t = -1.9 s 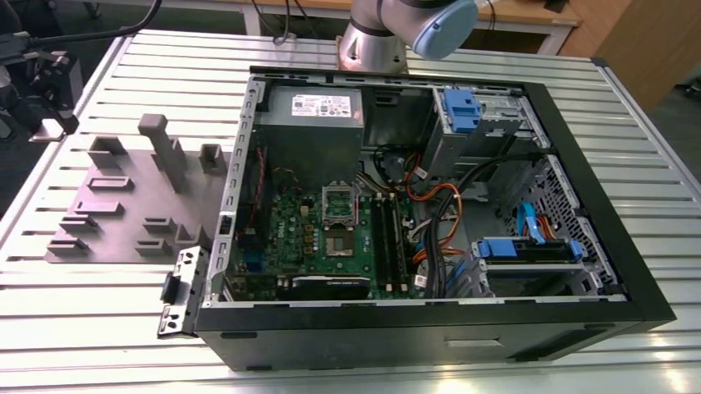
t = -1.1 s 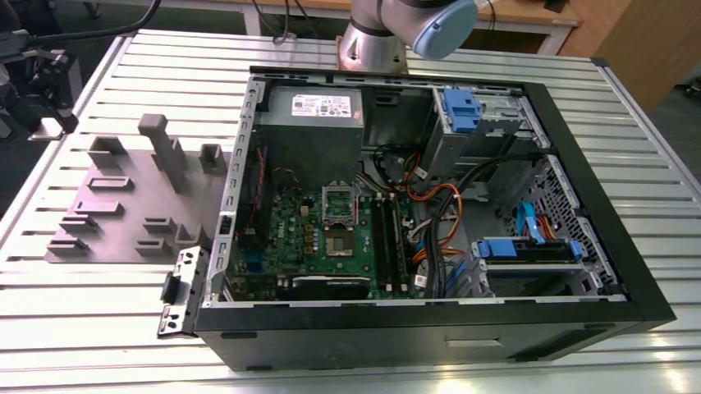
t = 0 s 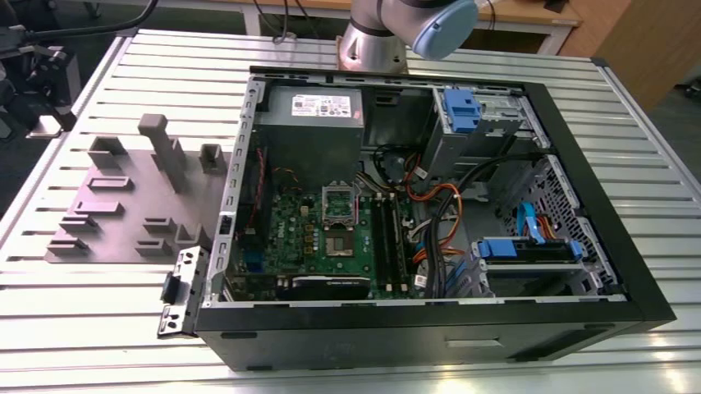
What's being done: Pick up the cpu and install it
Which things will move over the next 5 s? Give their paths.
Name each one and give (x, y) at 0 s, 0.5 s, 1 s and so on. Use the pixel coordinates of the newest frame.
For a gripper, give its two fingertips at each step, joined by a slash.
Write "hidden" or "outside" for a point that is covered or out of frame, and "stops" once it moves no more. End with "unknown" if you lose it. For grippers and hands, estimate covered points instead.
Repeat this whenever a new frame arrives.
silver square CPU: (45, 127) (43, 125) (42, 123) (41, 121) (39, 119) (37, 117) (36, 115) stops
gripper: (74, 133)/(41, 133) (73, 132)/(40, 131) (72, 130)/(38, 129) (70, 128)/(37, 128) (69, 127)/(35, 126) (67, 124)/(33, 123) (66, 122)/(31, 121) stops

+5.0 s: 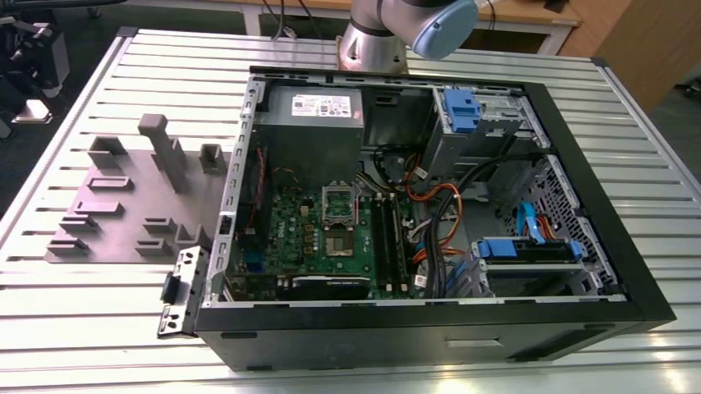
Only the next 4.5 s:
silver square CPU: (33, 112) (31, 109) (28, 107) (26, 104) (24, 101) (21, 98) (18, 94) (14, 88) stops
gripper: (63, 118)/(28, 118) (62, 117)/(27, 116) (60, 115)/(25, 114) (58, 112)/(23, 111) (56, 110)/(20, 109) (53, 106)/(17, 105) (50, 102)/(14, 102) (47, 98)/(10, 97) (43, 93)/(6, 92) (43, 93)/(5, 92)

